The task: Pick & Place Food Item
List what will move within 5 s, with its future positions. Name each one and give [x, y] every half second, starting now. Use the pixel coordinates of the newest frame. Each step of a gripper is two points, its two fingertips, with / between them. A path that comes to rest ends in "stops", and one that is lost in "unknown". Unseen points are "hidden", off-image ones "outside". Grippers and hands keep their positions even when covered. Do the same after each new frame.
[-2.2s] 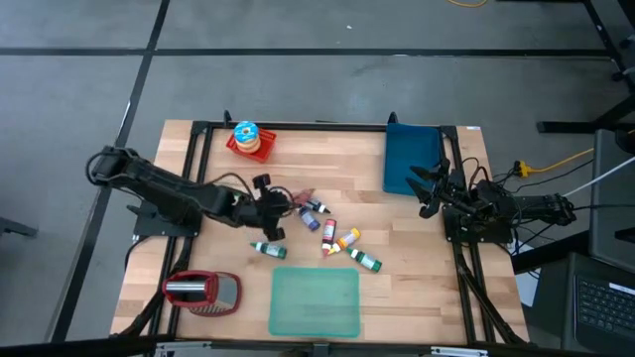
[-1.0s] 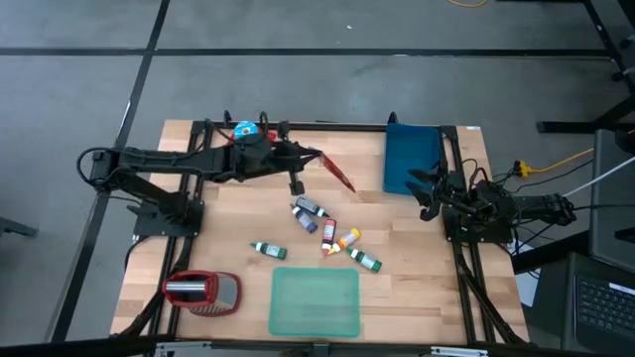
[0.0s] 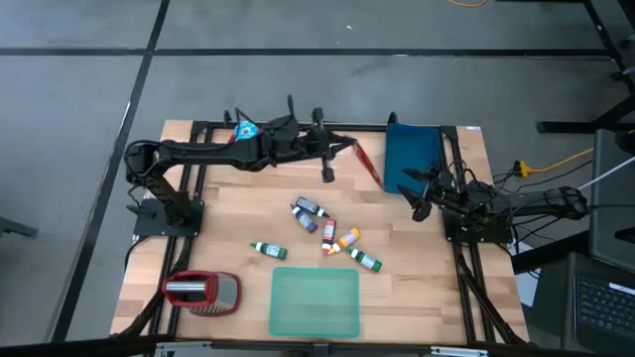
red snack packet: [368, 165] [385, 154] [388, 159] [392, 165] [396, 171] [392, 169] [398, 158] [407, 145] stops
robot's left gripper: [356, 141]/[356, 141] [374, 133]/[374, 133] [378, 136]/[378, 136] [383, 147]/[383, 147] [383, 155]/[383, 155] [382, 156]/[382, 156] [367, 143]/[367, 150] [358, 143]/[358, 157] [355, 147]/[354, 160] stops
robot's right gripper: [397, 185]/[402, 170] [396, 186]/[401, 170] [396, 186]/[401, 170] [396, 185]/[401, 170] [398, 183]/[403, 168] [400, 176]/[400, 175] [402, 170]/[402, 170] [418, 159]/[419, 159] stops

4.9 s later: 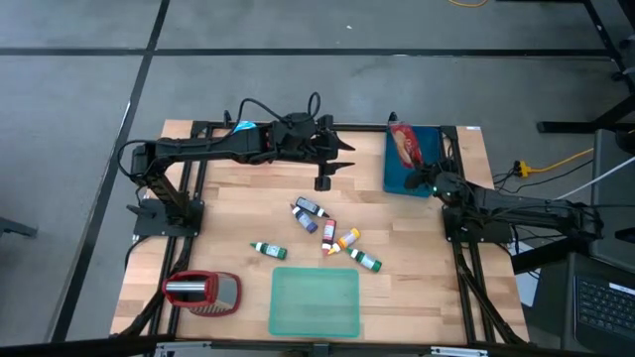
red snack packet: [406, 147] [407, 149] [402, 154] [399, 158] stops
robot's left gripper: [354, 151]/[353, 163] [353, 151]/[352, 163] [352, 149]/[352, 161] [360, 150]/[358, 164] [306, 171]/[307, 184] [288, 192]/[291, 204] [283, 208]/[285, 219] [269, 237]/[268, 247] [260, 238]/[258, 249] [261, 244]/[259, 254] [265, 243]/[264, 253]
robot's right gripper: [415, 159]/[415, 159] [413, 161]/[415, 161] [406, 160]/[414, 160] [394, 173]/[396, 163] [392, 189]/[391, 176] [360, 199]/[361, 186] [347, 200]/[350, 187] stops

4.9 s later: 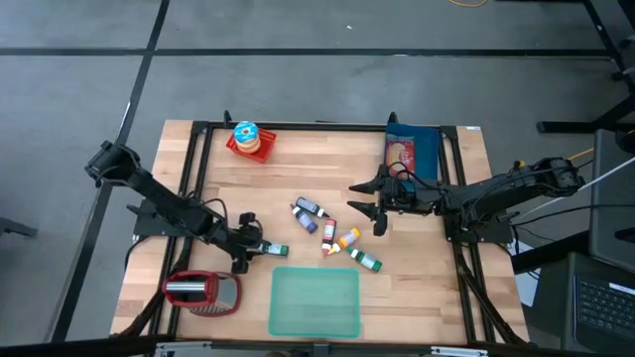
green paint bottle: [272, 249] [276, 242] [289, 241] [297, 264] [289, 301] [285, 306] [295, 300] stops
robot's left gripper: [265, 244]/[263, 254] [267, 240]/[266, 246] [285, 238]/[283, 244] [293, 254]/[288, 259] [288, 292]/[281, 293] [284, 295]/[278, 296] [294, 289]/[282, 291] [315, 263]/[306, 268] [324, 225]/[318, 233] [309, 206]/[304, 213] [299, 211]/[293, 218]

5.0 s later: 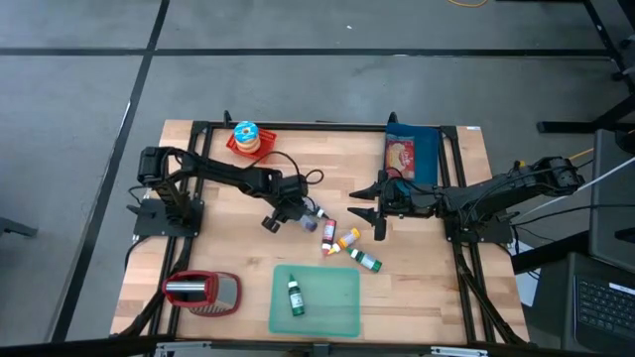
green paint bottle: [296, 297] [296, 297] [296, 297] [296, 297] [296, 297] [296, 297] [296, 297] [295, 297] [295, 294] [294, 278] [294, 271]
purple paint bottle: [304, 219] [305, 217] [306, 219] [308, 220] [307, 238] [299, 273] [294, 297] [306, 294] [316, 290] [316, 278] [315, 272]
translucent green tray: [315, 300] [315, 300] [315, 300] [315, 300] [315, 300] [315, 300] [315, 300] [315, 300] [314, 297] [314, 281] [314, 274]
robot's left gripper: [299, 211]/[293, 218] [298, 210]/[293, 218] [298, 213]/[293, 221] [299, 214]/[296, 219] [305, 220]/[300, 225] [301, 266]/[295, 268] [296, 280]/[289, 282] [298, 279]/[287, 283] [312, 269]/[302, 273] [321, 234]/[313, 242] [323, 223]/[317, 231]

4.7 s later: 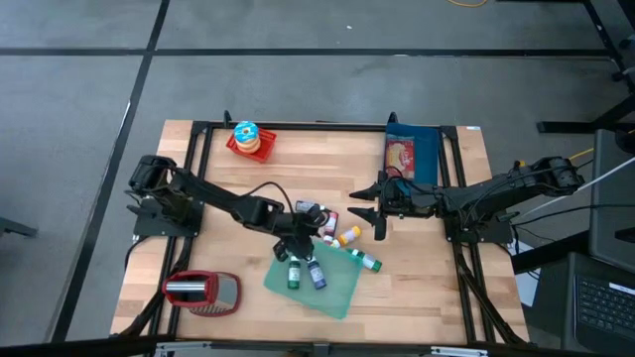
green paint bottle: [294, 271] [295, 271] [294, 277] [294, 285] stops
translucent green tray: [314, 274] [314, 274] [313, 279] [313, 286] stops
robot's left gripper: [320, 237]/[312, 244] [321, 215]/[316, 222] [307, 230]/[302, 235] [311, 237]/[306, 243] [321, 217]/[315, 222] [326, 224]/[320, 227] [325, 204]/[322, 212] [316, 203]/[315, 211] [281, 196]/[281, 204] stops
robot's right gripper: [348, 208]/[349, 196] [348, 208]/[349, 196] [348, 208]/[349, 195] [348, 208]/[349, 196] [348, 208]/[349, 196] [348, 208]/[349, 196] [345, 224]/[347, 212] [345, 230]/[349, 218] [353, 241]/[358, 230] [355, 255]/[360, 245] [353, 255]/[358, 245]

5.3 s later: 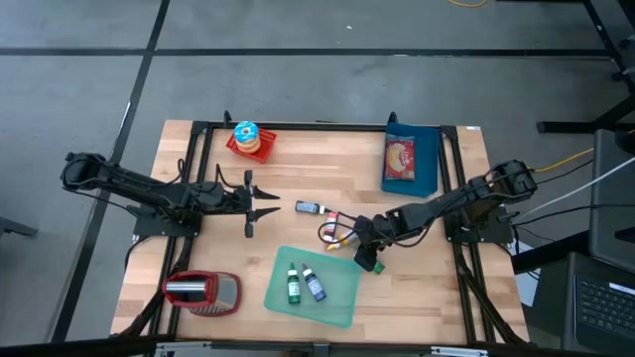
green paint bottle: [369, 261] [371, 262] [371, 257] [363, 239] [343, 232] [325, 264] [331, 290] [338, 296] stops
robot's right gripper: [356, 256]/[361, 246] [356, 255]/[360, 248] [356, 251]/[360, 247] [353, 227]/[356, 223] [338, 214]/[341, 211] [321, 243]/[324, 242] [325, 270]/[330, 269] [334, 278]/[344, 276] [326, 257]/[339, 248] [336, 225]/[344, 213] [343, 236]/[346, 223]

